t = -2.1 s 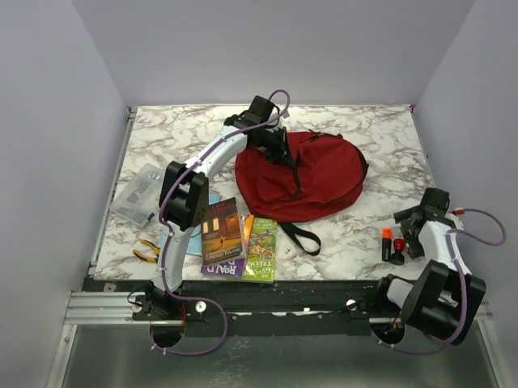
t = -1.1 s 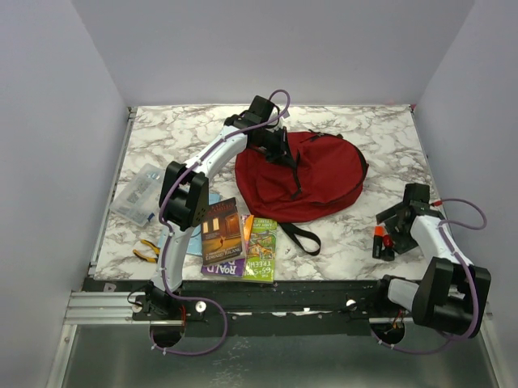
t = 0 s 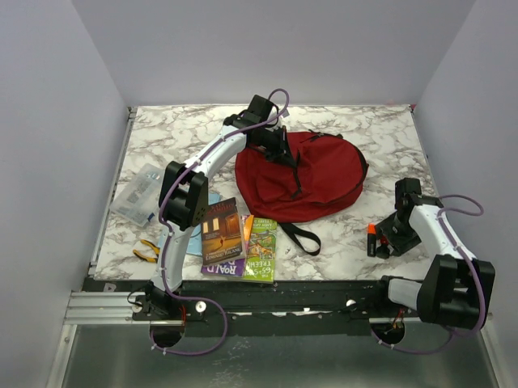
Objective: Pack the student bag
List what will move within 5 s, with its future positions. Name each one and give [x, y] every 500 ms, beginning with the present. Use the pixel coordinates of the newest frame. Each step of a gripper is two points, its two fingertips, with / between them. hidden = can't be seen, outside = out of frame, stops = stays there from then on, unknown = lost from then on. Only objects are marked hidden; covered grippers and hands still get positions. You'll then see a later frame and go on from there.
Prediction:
orange-capped black highlighter: [372, 240] [369, 240] [370, 239] [370, 239] [370, 239] [370, 239] [370, 239] [370, 239] [370, 239] [370, 239] [367, 225]
small black stamp with red knob: [383, 246] [380, 246] [387, 223] [327, 181] [297, 168] hidden hidden hidden hidden hidden hidden
robot's right gripper: [381, 240]/[392, 254] [381, 243]/[388, 252] [389, 221]/[393, 227] [313, 180]/[318, 183] [285, 170]/[291, 174] [288, 169]/[296, 175] [275, 170]/[279, 173] [313, 160]/[329, 167] [361, 216]/[381, 233] [361, 236]/[375, 251] [369, 236]/[369, 237]

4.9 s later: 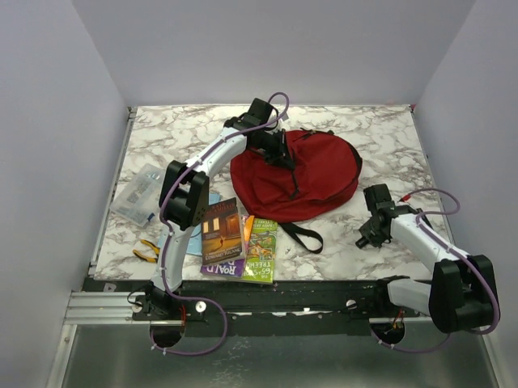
orange-capped black highlighter: [369, 236] [361, 195] [306, 174] hidden hidden hidden hidden hidden hidden hidden hidden
purple-capped black highlighter: [427, 225] hidden [427, 225] hidden hidden [427, 225] [425, 223] [417, 222] [409, 211] [400, 200] [390, 197]
robot's right gripper: [368, 237]/[371, 240] [361, 202]/[362, 203] [299, 170]/[301, 171] [282, 175]/[288, 178] [294, 165]/[306, 169] [392, 172]/[408, 189] [425, 199]/[435, 221] [412, 203]/[421, 225] [403, 200]/[413, 215] [393, 199]/[399, 206] [388, 196]/[391, 200]

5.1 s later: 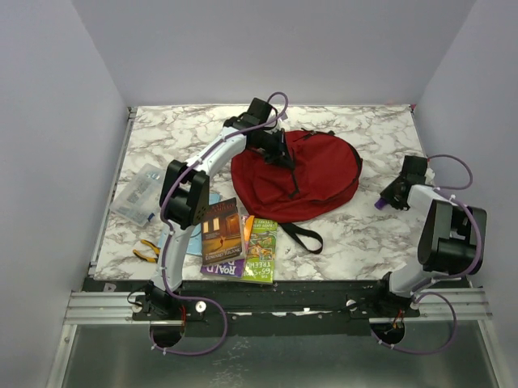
purple-capped black highlighter: [388, 197] [344, 188] [301, 174] hidden hidden hidden hidden hidden hidden hidden hidden
robot's left gripper: [294, 167]/[294, 167] [291, 165]/[291, 165] stops
robot's right gripper: [383, 198]/[387, 201] [370, 173]/[374, 175] [295, 175]/[299, 176] [283, 167]/[286, 169] [291, 168]/[298, 171] [293, 158]/[303, 159] [296, 156]/[296, 156] [302, 147]/[302, 147] [303, 146]/[312, 147] [297, 167]/[313, 168] [306, 169]/[306, 169]

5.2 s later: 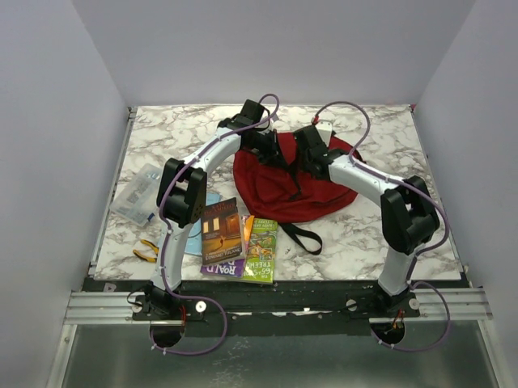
red backpack: [297, 176] [298, 177] [299, 178] [300, 178] [300, 179] [301, 179] [301, 180] [306, 185] [311, 188] stops
robot's left gripper: [288, 167]/[288, 167] [291, 171]/[293, 170] [273, 168]/[291, 166] [279, 206]/[297, 212] [291, 197]/[303, 202] [300, 206]/[304, 207] [306, 210]/[306, 210] [310, 213]/[310, 213] [311, 211]/[311, 211] [310, 208]/[310, 208] [310, 206]/[310, 206]
robot's right gripper: [310, 165]/[310, 165] [311, 169]/[311, 169] [311, 168]/[311, 168] [306, 168]/[306, 168] [306, 168]/[306, 168] [305, 168]/[305, 168] [306, 170]/[315, 171] [318, 193]/[331, 203] [319, 210]/[323, 222] [318, 208]/[321, 222] [313, 217]/[314, 225]

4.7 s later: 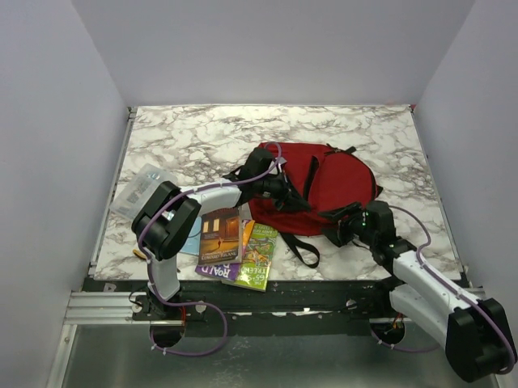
red backpack: [312, 188] [311, 188] [310, 188] [306, 187] [304, 187] [302, 186] [301, 184] stops
robot's left gripper: [310, 206]/[310, 206] [310, 206]/[310, 206] [317, 161]/[317, 161] [313, 153]/[313, 153] [311, 154]/[311, 154] [312, 150]/[312, 150] [313, 145]/[313, 145] [291, 138]/[298, 121] [271, 167]/[284, 159] [267, 158]/[280, 154] [268, 158]/[280, 154]
robot's right gripper: [318, 214]/[320, 228] [311, 221]/[311, 221] [313, 227]/[313, 227] [314, 207]/[322, 211] [307, 180]/[316, 183] [306, 197]/[306, 197] [306, 193]/[306, 193] [298, 174]/[301, 176] [302, 165]/[316, 168] [282, 176]/[291, 176] [324, 150]/[341, 156]

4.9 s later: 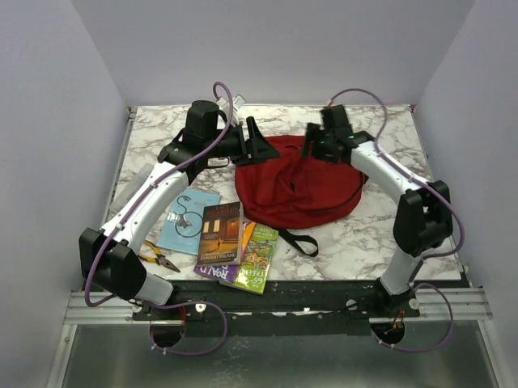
red backpack: [298, 181] [298, 182] [299, 181] [303, 173] [307, 164] [311, 158] [315, 154] [302, 159] [292, 164] stops
robot's left gripper: [267, 159]/[279, 154] [284, 177]/[296, 171] [301, 223]/[314, 218] [312, 199]/[325, 191] [267, 169]/[282, 161] [273, 177]/[289, 174] [285, 182]/[300, 181] [279, 176]/[294, 174] [279, 177]/[294, 176] [293, 195]/[307, 192] [291, 197]/[302, 189]
robot's right gripper: [302, 154]/[320, 158] [348, 178]/[364, 186] [343, 190]/[347, 193] [334, 200]/[335, 202] [285, 198]/[296, 204] [329, 174]/[346, 182] [332, 185]/[337, 190] [268, 193]/[280, 199] [305, 177]/[323, 184] [327, 164]/[340, 168] [344, 173]/[356, 182]

